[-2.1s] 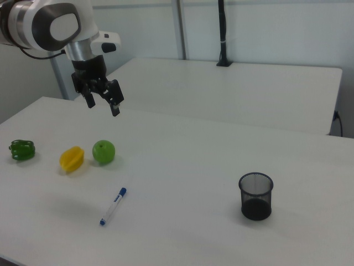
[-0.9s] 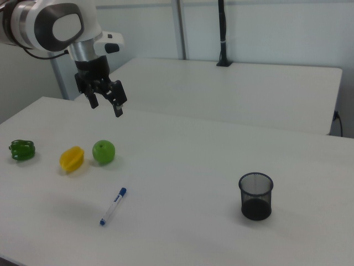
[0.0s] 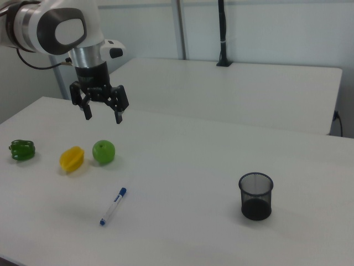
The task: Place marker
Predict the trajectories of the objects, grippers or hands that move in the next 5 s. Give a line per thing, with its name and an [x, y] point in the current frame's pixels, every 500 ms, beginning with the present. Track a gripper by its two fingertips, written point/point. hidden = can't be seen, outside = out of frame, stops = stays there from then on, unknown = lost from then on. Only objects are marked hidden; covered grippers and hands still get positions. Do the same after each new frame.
blue and white marker: [113, 207] [113, 207] [113, 207] [113, 207] [113, 207] [113, 207] [112, 207] [112, 203] [117, 174] [121, 145] [138, 125]
gripper: [120, 122]/[92, 119] [118, 130]/[90, 126] [120, 153]/[93, 149] [123, 176]/[97, 173] [129, 191]/[104, 188] [126, 198]/[107, 196] [121, 202]/[113, 201] [120, 201]/[115, 201] [123, 184]/[119, 184] [123, 143]/[118, 142] [143, 114]/[139, 113]

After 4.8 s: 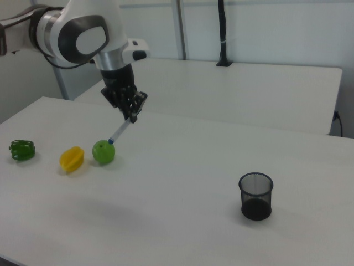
blue and white marker: [124, 126] [163, 123] [202, 120] [234, 128] [255, 150] [263, 170] [261, 186] [259, 196] [259, 193] stops
gripper: [134, 122]/[130, 121] [167, 105]/[162, 104] [212, 103]/[207, 101] [249, 120]/[245, 119] [271, 143]/[267, 141] [273, 156]/[269, 154] [269, 160]/[264, 157] [272, 162]/[252, 150] [265, 149]/[243, 136] [214, 133]/[192, 117] [156, 108]/[137, 92]

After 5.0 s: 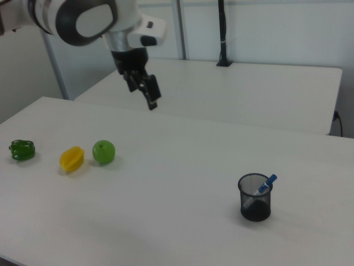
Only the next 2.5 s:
gripper: [154, 108]/[136, 91] [114, 102]/[95, 91] [110, 107]/[85, 101] [114, 109]/[87, 105] [119, 108]/[92, 104] [115, 109]/[88, 105]

